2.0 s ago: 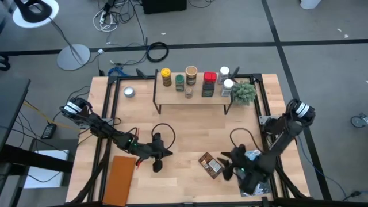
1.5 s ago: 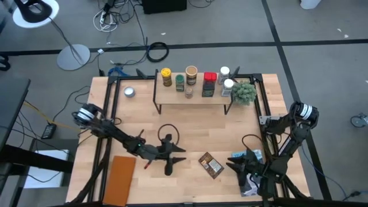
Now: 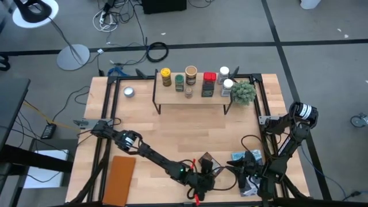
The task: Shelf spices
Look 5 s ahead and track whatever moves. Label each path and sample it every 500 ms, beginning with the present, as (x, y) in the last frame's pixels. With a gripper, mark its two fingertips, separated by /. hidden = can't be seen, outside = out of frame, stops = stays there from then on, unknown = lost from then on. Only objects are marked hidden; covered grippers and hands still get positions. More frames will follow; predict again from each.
brown and orange spice packet: (210, 164) (210, 161) (210, 157) (211, 156) (211, 155) (211, 155) (212, 155) (212, 155) (211, 153) stops
robot's left gripper: (215, 176)/(214, 183) (216, 170)/(216, 173) (215, 170)/(215, 170) (213, 165)/(213, 165) (213, 162)/(213, 162) (217, 161)/(217, 165) (221, 159)/(222, 172) (219, 157)/(220, 168) (218, 155)/(220, 163) (218, 157)/(219, 161) (218, 159)/(218, 159)

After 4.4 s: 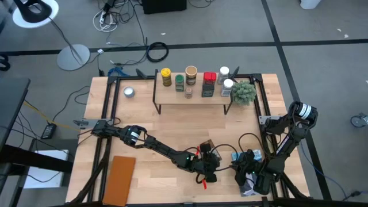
robot's left gripper: (218, 157)/(219, 161) (218, 159)/(219, 159) (218, 160)/(218, 160) (218, 161)/(218, 161) (218, 161)/(218, 162) (217, 161)/(217, 161) (217, 161)/(217, 162) (214, 163)/(214, 163) (197, 156)/(197, 157) (171, 149)/(171, 150) (169, 149)/(169, 150)

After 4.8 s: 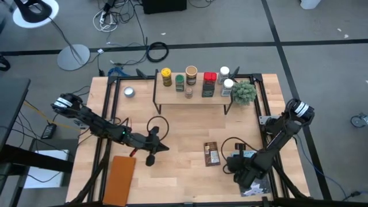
brown and orange spice packet: (212, 154) (212, 154) (212, 154) (210, 151) (207, 146) (203, 148) (200, 150) (200, 151) (197, 154) stops
robot's left gripper: (169, 149)/(169, 150) (169, 149)/(169, 150) (169, 149)/(169, 150) (169, 149)/(169, 150) (169, 149)/(169, 150) (169, 149)/(169, 150) (171, 148)/(171, 148) (172, 141)/(172, 145) (172, 136)/(172, 144) (178, 142)/(179, 151) (187, 148)/(187, 157)
robot's right gripper: (230, 161)/(230, 160) (227, 163)/(227, 159) (221, 167)/(219, 161) (217, 161)/(216, 156) (214, 154)/(214, 154) (209, 154)/(209, 154) (204, 152)/(204, 152) (202, 148)/(202, 148) (199, 147)/(199, 147) stops

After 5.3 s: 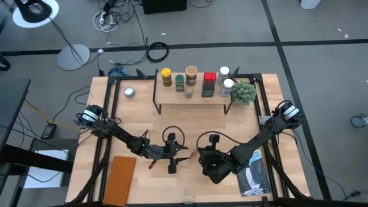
brown and orange spice packet: (197, 154) (196, 155) (196, 155) (196, 155) (196, 155) (196, 155) (195, 155) (195, 154) (193, 154) (191, 153) (185, 136)
robot's left gripper: (189, 149)/(189, 158) (187, 149)/(188, 158) (187, 149)/(187, 158) (186, 149)/(187, 158) (188, 156)/(187, 165) (191, 148)/(191, 157) (190, 149)/(190, 157) (190, 153)/(190, 153) (190, 153)/(190, 153) (189, 153)/(189, 153) (188, 146)/(188, 146)
robot's right gripper: (198, 148)/(198, 148) (198, 149)/(198, 149) (199, 150)/(199, 150) (200, 150)/(200, 150) (200, 150)/(200, 150) (199, 151)/(199, 151) (199, 151)/(199, 151) (199, 151)/(199, 151) (199, 154)/(199, 151) (208, 158)/(209, 154) (210, 157)/(212, 154)

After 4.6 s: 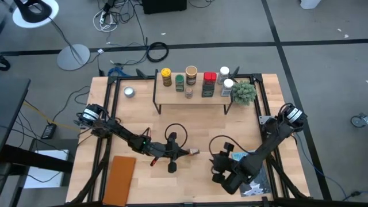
brown and orange spice packet: (191, 152) (184, 132) (176, 113) (170, 96) (167, 93) (164, 90) stops
robot's left gripper: (189, 153)/(189, 153) (186, 143)/(186, 143) (174, 118)/(174, 118) (166, 92)/(166, 92) (163, 87)/(163, 87) (162, 88)/(162, 88) (163, 86)/(163, 86) (161, 87)/(161, 87) (158, 90)/(158, 90) stops

